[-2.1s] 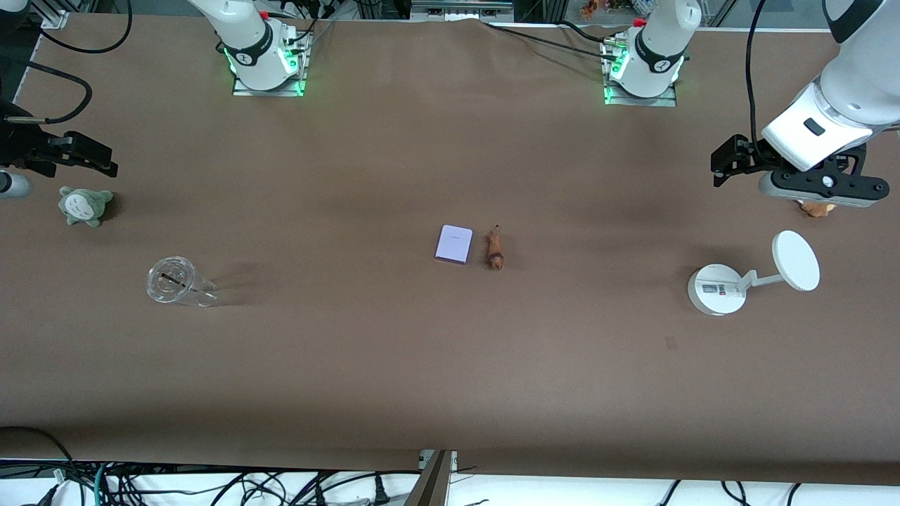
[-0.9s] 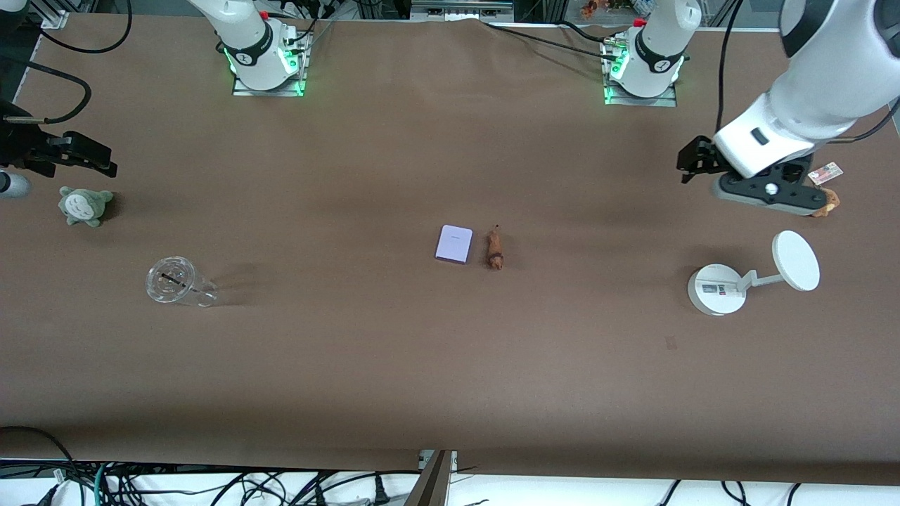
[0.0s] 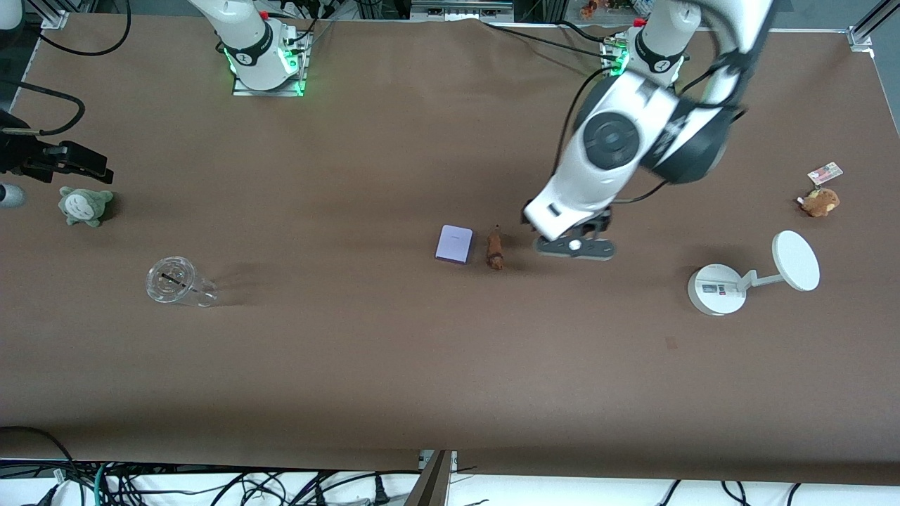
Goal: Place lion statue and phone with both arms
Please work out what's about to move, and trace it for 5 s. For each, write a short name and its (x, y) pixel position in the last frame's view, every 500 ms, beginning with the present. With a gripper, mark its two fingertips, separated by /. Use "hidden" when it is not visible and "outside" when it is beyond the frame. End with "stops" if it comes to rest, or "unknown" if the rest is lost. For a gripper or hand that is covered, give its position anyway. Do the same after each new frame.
brown lion statue: (495, 249) hidden hidden hidden hidden hidden hidden hidden hidden hidden (676, 290)
robot's left gripper: (537, 225)/(582, 229) (487, 249)/(526, 252) (474, 252)/(510, 255) (485, 255)/(499, 256) (541, 261)/(556, 260) (640, 285)/(656, 286) (665, 296)/(681, 297) (667, 296)/(682, 298) (657, 296)/(691, 299) (673, 293)/(718, 298) (713, 280)/(769, 282)
robot's right gripper: (54, 178)/(109, 179) (56, 181)/(111, 182) (61, 191)/(115, 191) (98, 214)/(149, 213) (185, 245)/(234, 249) (311, 262)/(352, 274) (396, 254)/(432, 267) (429, 244)/(463, 255) (437, 236)/(471, 247) stops

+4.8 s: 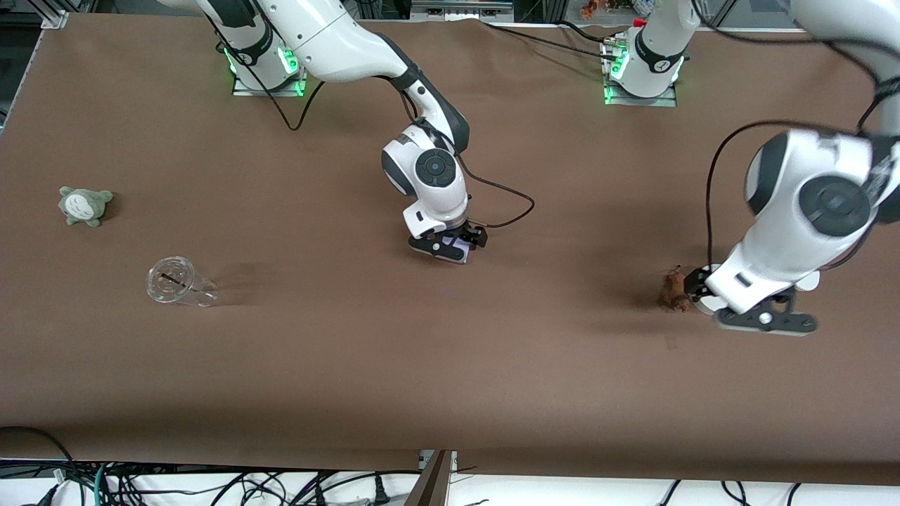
lavender folded phone: (454, 243) (454, 243) (434, 256) (374, 278) (288, 297) (263, 296) stops
robot's left gripper: (698, 295)/(751, 300) (724, 254)/(781, 256) (725, 231)/(783, 233) (752, 223)/(813, 224) (742, 204)/(801, 205) (738, 199)/(796, 200) stops
robot's right gripper: (441, 236)/(474, 246) (440, 239)/(472, 247) (438, 247)/(468, 253) (356, 283)/(389, 287) (260, 298)/(294, 299) (246, 293)/(279, 293) (246, 293)/(278, 293) (237, 294)/(273, 293) (212, 305)/(254, 303) (131, 285)/(183, 284) (84, 237)/(139, 238)

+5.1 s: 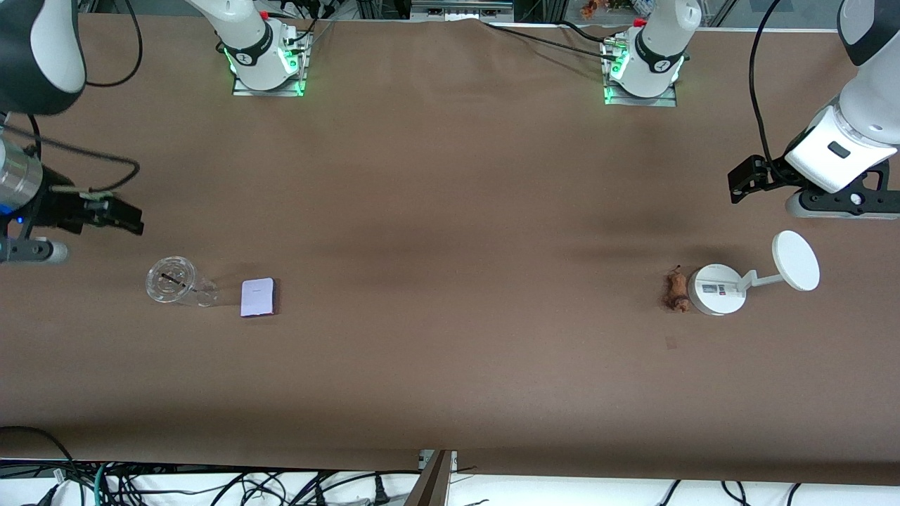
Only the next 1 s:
robot's right gripper: (83, 227)/(139, 228) (66, 173)/(122, 175) (78, 171)/(133, 172)

